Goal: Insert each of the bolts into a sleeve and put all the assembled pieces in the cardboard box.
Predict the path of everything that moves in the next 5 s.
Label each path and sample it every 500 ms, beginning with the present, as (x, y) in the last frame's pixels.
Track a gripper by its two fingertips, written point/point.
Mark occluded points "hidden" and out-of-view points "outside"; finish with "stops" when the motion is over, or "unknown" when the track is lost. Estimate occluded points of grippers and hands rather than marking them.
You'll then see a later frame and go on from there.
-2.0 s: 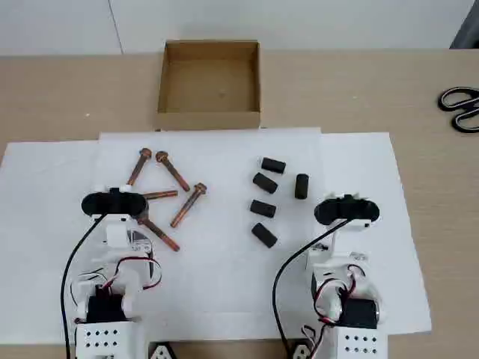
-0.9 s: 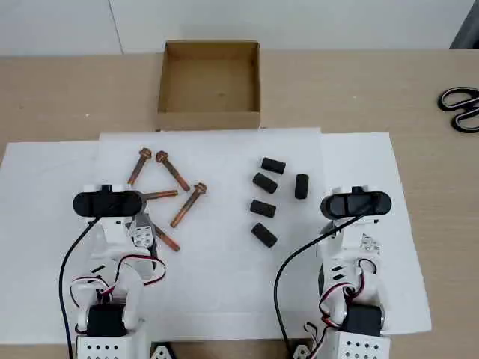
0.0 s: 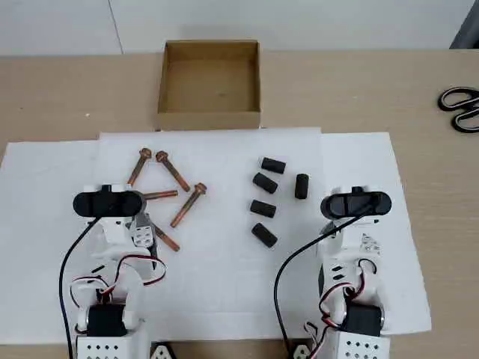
right gripper: (332, 204)/(339, 205) (332, 204)/(339, 205) (332, 204)/(339, 205) (332, 204)/(339, 205) (332, 204)/(339, 205) (332, 204)/(339, 205) (332, 204)/(339, 205) (332, 204)/(339, 205) (344, 202)/(351, 203) (362, 193)/(370, 194) (345, 194)/(353, 195)

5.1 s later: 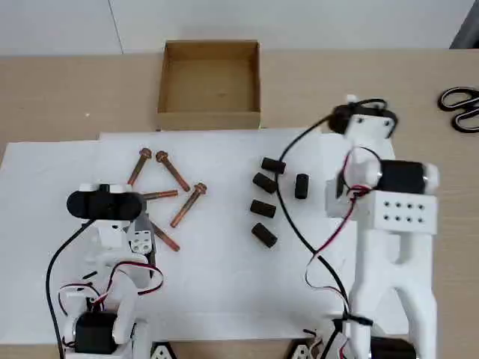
left gripper: (132, 198)/(139, 198) (121, 184)/(128, 184) (115, 169)/(122, 169) (127, 170)/(134, 170) (128, 165)/(136, 165) stops
right gripper: (340, 194)/(347, 196) (327, 196)/(335, 197) (318, 193)/(330, 194) (300, 187)/(319, 187) (294, 182)/(316, 182) (294, 181)/(316, 182) (299, 183)/(320, 183) (300, 184)/(318, 183) (296, 185)/(312, 184) (293, 186)/(308, 184) (293, 186)/(307, 184)

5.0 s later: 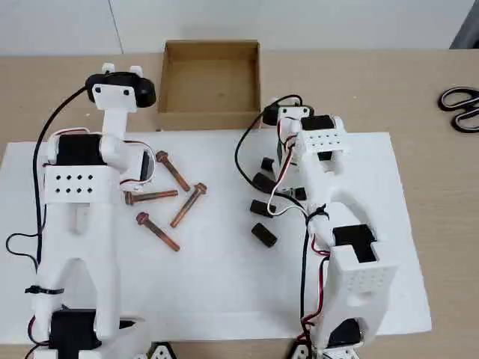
copper-colored bolt: hidden hidden (139, 168) (139, 168) (139, 168) (139, 168) (139, 168) (139, 167) (137, 167) (132, 164) (117, 155)
black sleeve: (300, 188) (297, 186) (299, 182) (305, 180) (309, 180) (311, 182) (310, 185) (310, 187) (311, 184) (312, 182) hidden
left gripper: (129, 165)/(136, 165) (129, 165)/(136, 165) (121, 152)/(131, 153) (118, 149)/(132, 152) (122, 156)/(139, 161) (125, 160)/(143, 166) (127, 158)/(145, 165) (130, 158)/(145, 164) (132, 158)/(143, 163) (130, 156)/(139, 160) (115, 144)/(125, 147)
right gripper: (293, 186)/(307, 184) (289, 184)/(304, 182) (292, 179)/(306, 178) (298, 177)/(312, 176) (302, 177)/(316, 176) (304, 178)/(318, 178) (304, 182)/(317, 181) (304, 183)/(317, 182) (305, 180)/(318, 180) (307, 177)/(321, 177) (317, 171)/(332, 170)

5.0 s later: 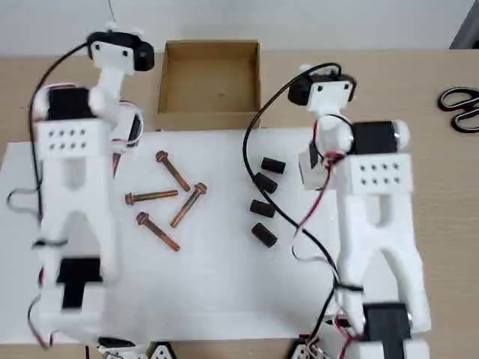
copper-colored bolt: (117, 155) (97, 144) hidden (113, 194) (139, 191) (165, 188) (183, 187) (191, 189) (198, 192) (205, 198) (209, 204)
black sleeve: hidden hidden (320, 184) (288, 197) (263, 205) (239, 212) (223, 218) (221, 221) stops
left gripper: (115, 144)/(125, 147) (93, 140)/(105, 141) (92, 161)/(106, 159) (103, 187)/(117, 182) (128, 183)/(143, 178) (153, 179)/(169, 174) (170, 177)/(187, 173) (174, 180)/(191, 175) (180, 183)/(196, 178) (186, 187)/(204, 184) (192, 194)/(209, 192)
right gripper: (317, 171)/(332, 170) (324, 168)/(340, 166) (312, 187)/(328, 184) (280, 199)/(296, 193) (256, 208)/(271, 200) (231, 217)/(247, 207) (215, 224)/(231, 212) (213, 227)/(229, 214) stops

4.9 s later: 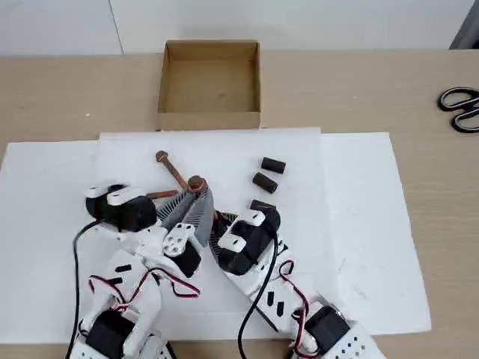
copper-colored bolt: (207, 201) (215, 216) (217, 220) (217, 222) (221, 220) (249, 197) (278, 174) (262, 115) (236, 64) (234, 74) (238, 93)
black sleeve: (221, 224) (220, 224) (219, 223) (219, 224) (222, 222) (250, 199) (278, 177) (262, 118) (236, 67) (234, 76) hidden
left gripper: (189, 191)/(207, 188) (202, 209)/(219, 210) (203, 210)/(224, 215) (202, 207)/(227, 215) (196, 201)/(218, 209) (159, 197)/(177, 201) (122, 193)/(135, 194) (121, 195)/(132, 195) stops
right gripper: (212, 229)/(228, 215) (212, 227)/(228, 214) (212, 227)/(228, 214) (212, 228)/(228, 214) (215, 226)/(231, 213) (242, 202)/(259, 193) (269, 179)/(286, 172) (255, 122)/(270, 117) (230, 70)/(243, 66) (228, 80)/(244, 75) (233, 89)/(253, 83)

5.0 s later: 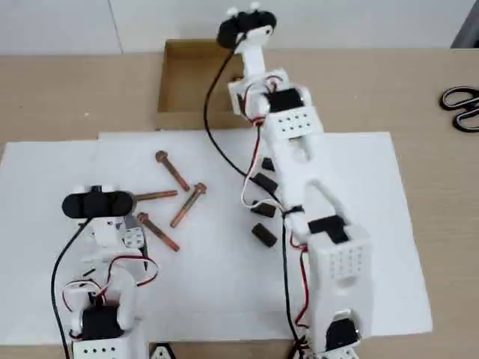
black sleeve: (263, 209) (263, 209) (263, 209) (263, 209) (263, 209) (263, 209) (263, 209) (264, 209) (265, 201) (268, 197) (271, 199)
left gripper: (120, 196)/(132, 196) (121, 195)/(132, 195) (121, 195)/(132, 195) (121, 195)/(132, 195) (121, 195)/(132, 195) (121, 195)/(132, 195) (121, 195)/(132, 195) (121, 195)/(132, 195) (120, 200)/(132, 200) (115, 201)/(127, 202) (109, 198)/(122, 200)
right gripper: (233, 89)/(253, 83) (242, 109)/(261, 102) (254, 150)/(267, 138) (260, 193)/(270, 177) (260, 207)/(269, 190) (258, 214)/(266, 196) (257, 217)/(265, 200) (259, 216)/(265, 201) (259, 207)/(266, 194) (260, 203)/(267, 190) (263, 204)/(270, 191)

